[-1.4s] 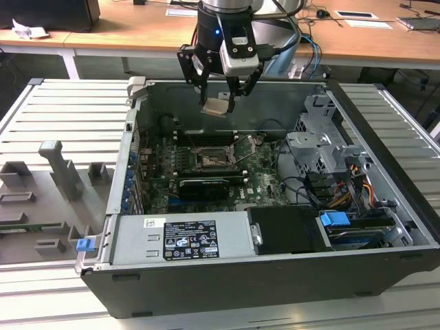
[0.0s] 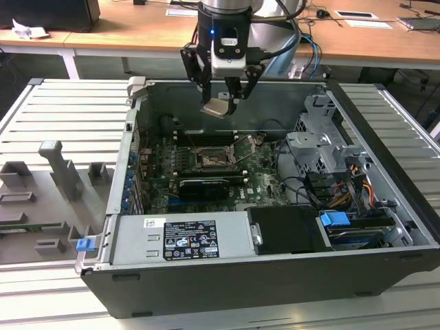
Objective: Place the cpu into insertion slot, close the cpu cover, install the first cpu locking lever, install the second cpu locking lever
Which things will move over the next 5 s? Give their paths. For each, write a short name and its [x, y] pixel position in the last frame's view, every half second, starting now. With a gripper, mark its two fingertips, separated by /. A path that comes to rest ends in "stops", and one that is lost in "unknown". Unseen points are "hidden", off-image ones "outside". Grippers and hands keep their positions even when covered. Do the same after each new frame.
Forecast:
gripper: [230, 115]/[208, 107] [230, 116]/[209, 108] [230, 118]/[209, 109] [230, 120]/[211, 110] [230, 121]/[212, 110] [230, 122]/[213, 110] [230, 123]/[214, 111] stops

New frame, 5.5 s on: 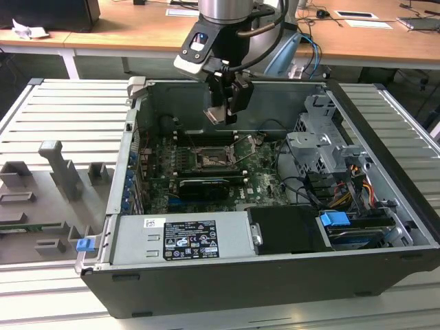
gripper: [229, 126]/[218, 112] [229, 127]/[219, 113] [228, 128]/[220, 113] [228, 129]/[221, 114] [227, 130]/[222, 115] [227, 131]/[223, 116] [227, 132]/[223, 117] stops

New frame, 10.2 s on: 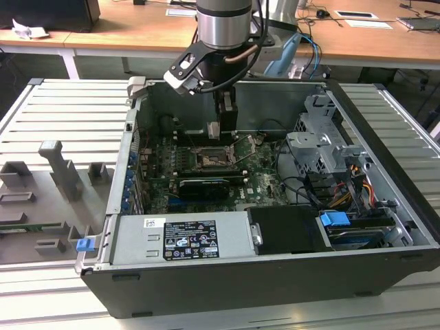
square CPU chip: [218, 130] [218, 132] [217, 134] [217, 135] [217, 136] [217, 137] stops
gripper: [225, 143]/[222, 127] [225, 145]/[222, 129] [225, 147]/[222, 132] [225, 148]/[222, 133] [224, 149]/[222, 134] [224, 150]/[222, 135] [224, 151]/[222, 136] stops

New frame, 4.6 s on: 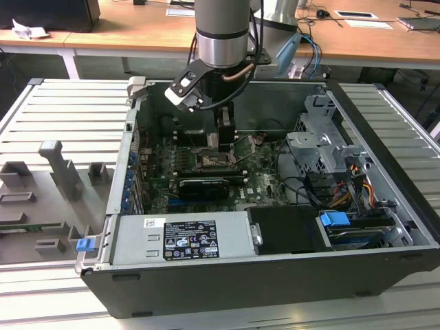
square CPU chip: [217, 140] [216, 140] [216, 141] [216, 141] [216, 142] [216, 143] [215, 144] [215, 145] [215, 147] [214, 149] [212, 151]
gripper: [224, 154]/[221, 138] [224, 154]/[221, 139] [223, 154]/[221, 138] [223, 154]/[221, 138] [223, 155]/[221, 140] [223, 155]/[221, 140] [222, 157]/[220, 142] [222, 157]/[220, 143] [221, 160]/[219, 145] [220, 163]/[218, 148] [219, 163]/[217, 148]

